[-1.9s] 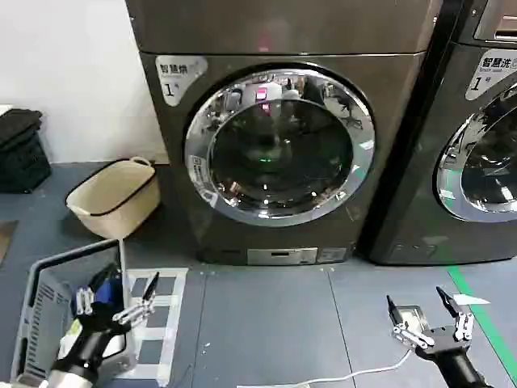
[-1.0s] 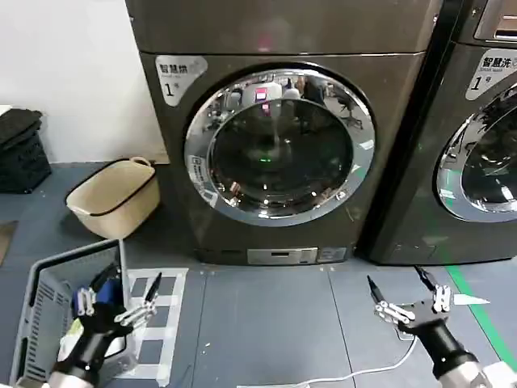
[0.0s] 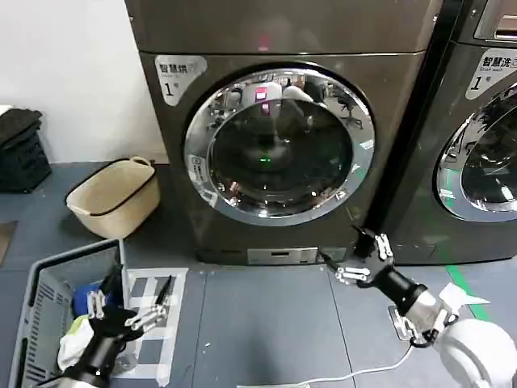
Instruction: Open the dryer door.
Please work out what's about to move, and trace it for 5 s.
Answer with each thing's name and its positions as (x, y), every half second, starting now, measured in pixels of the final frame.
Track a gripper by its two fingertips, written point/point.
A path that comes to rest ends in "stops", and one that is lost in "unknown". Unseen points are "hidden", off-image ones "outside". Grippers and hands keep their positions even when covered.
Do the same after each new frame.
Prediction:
right gripper: (318, 251)/(353, 226) (305, 236)/(334, 211) (288, 225)/(316, 200) (271, 214)/(298, 188) (258, 213)/(281, 185) (249, 209)/(269, 181) (233, 203)/(253, 174) (221, 197)/(242, 169) (211, 193)/(232, 165) (200, 191)/(220, 163) (194, 191)/(214, 163)

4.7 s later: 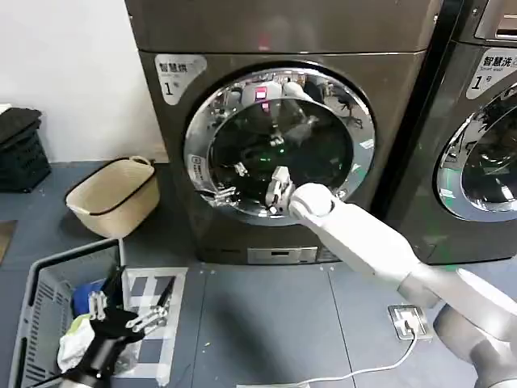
round chrome-rimmed glass dryer door: (279, 147) (279, 147) (279, 147) (279, 147) (279, 148) (278, 150) (278, 155) (277, 165) (280, 176) (288, 188) (300, 198)
left gripper: (124, 266)/(174, 276) (125, 266)/(175, 276) (125, 266)/(175, 276) (125, 266)/(175, 276) (125, 266)/(175, 276) (123, 264)/(173, 275) (118, 260)/(166, 271) (105, 247)/(151, 258) (102, 226)/(146, 237) (131, 202)/(167, 220) (172, 192)/(199, 221)
right gripper: (195, 191)/(215, 162) (194, 191)/(213, 163) (194, 191)/(212, 163) (193, 192)/(210, 163) (190, 194)/(207, 164) (185, 200)/(202, 169) (189, 216)/(204, 179) (199, 242)/(209, 195) (211, 270)/(216, 212) (235, 294)/(232, 230) (266, 309)/(258, 248)

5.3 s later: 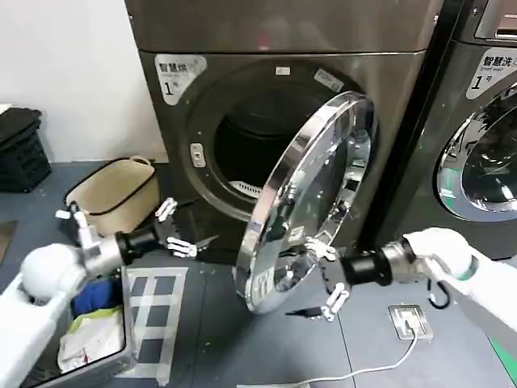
round chrome-rimmed glass dryer door: (305, 202) (310, 205) (325, 214) (357, 224) (389, 233) (430, 237) (454, 230) (463, 214) (464, 201) (462, 188) (460, 185)
left gripper: (198, 200)/(219, 236) (246, 209)/(255, 255) (276, 209)/(284, 251) (308, 199)/(316, 246) (340, 189)/(349, 240) (370, 184)/(382, 234) (393, 180)/(409, 224) (411, 183)/(429, 224) (395, 185)/(412, 221) (434, 197)/(458, 243) (392, 200)/(417, 253)
right gripper: (285, 314)/(278, 254) (334, 308)/(332, 251) (418, 313)/(439, 265) outside outside outside outside outside outside outside outside

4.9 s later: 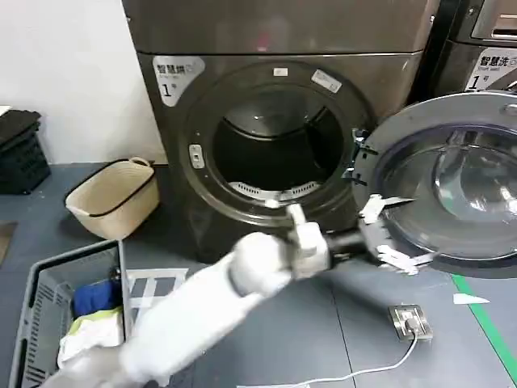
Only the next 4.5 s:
left gripper: (415, 200)/(441, 253) (299, 204)/(320, 252) (156, 212)/(192, 221) (101, 239)/(125, 228) (82, 276)/(112, 256) (68, 305)/(101, 280) (61, 318)/(96, 292) (58, 323)/(95, 296) (59, 326)/(95, 298) (59, 327)/(95, 300)

